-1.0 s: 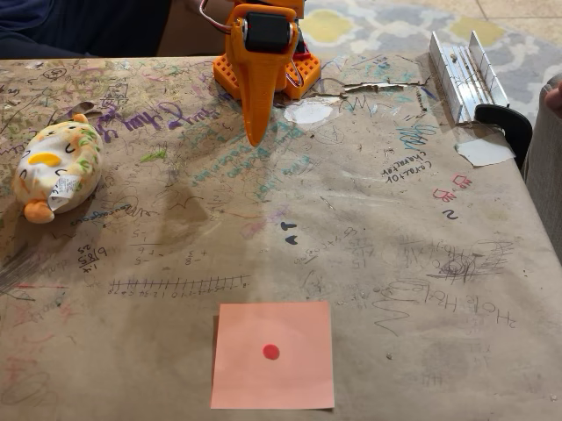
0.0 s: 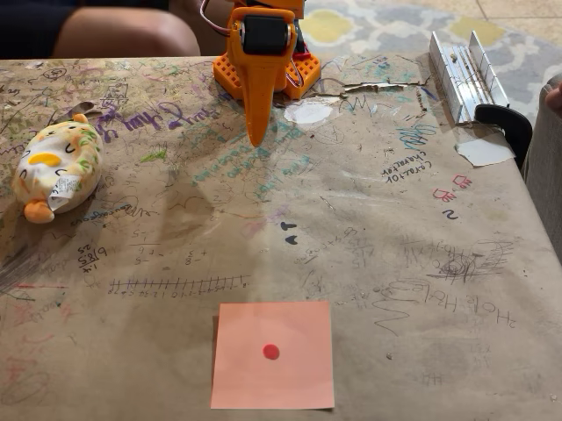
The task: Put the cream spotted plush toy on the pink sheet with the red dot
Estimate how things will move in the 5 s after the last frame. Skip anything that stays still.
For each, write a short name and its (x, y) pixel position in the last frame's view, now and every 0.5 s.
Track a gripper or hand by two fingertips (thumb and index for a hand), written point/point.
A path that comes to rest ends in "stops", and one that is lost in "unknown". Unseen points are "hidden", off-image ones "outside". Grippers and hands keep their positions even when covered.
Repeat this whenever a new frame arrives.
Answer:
cream spotted plush toy: (58, 168) (58, 168) (58, 168) (58, 168) (58, 168) (58, 168) (58, 168) (60, 169) (68, 172) (78, 154) (84, 139)
hand on the left: outside (198, 12)/(205, 5) (199, 18)/(207, 8) outside outside outside (196, 19)/(204, 6) (192, 19)/(202, 5) stops
gripper: (264, 149)/(264, 149) (264, 149)/(264, 149) (264, 149)/(264, 149) (245, 141)/(245, 141) (102, 112)/(88, 130) (107, 99)/(93, 132) (51, 119)/(44, 153) (51, 133)/(52, 168) (72, 155)/(77, 192) (73, 146)/(73, 148) (149, 111)/(149, 111)

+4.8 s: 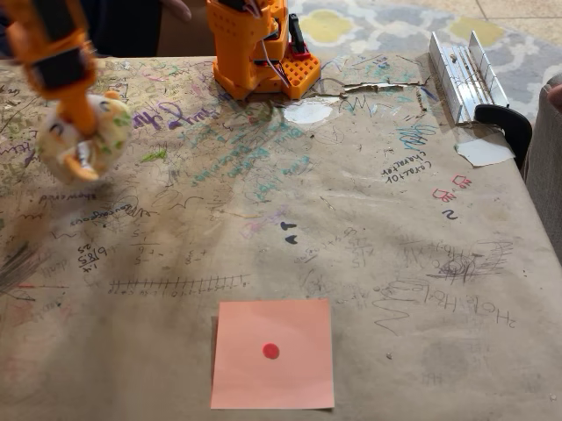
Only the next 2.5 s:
cream spotted plush toy: (84, 139) hidden hidden (231, 298) stops
gripper: (96, 121)/(96, 122) (224, 35)/(224, 34) outside (258, 107)/(266, 104) (239, 133)/(261, 148) (237, 140)/(237, 140)

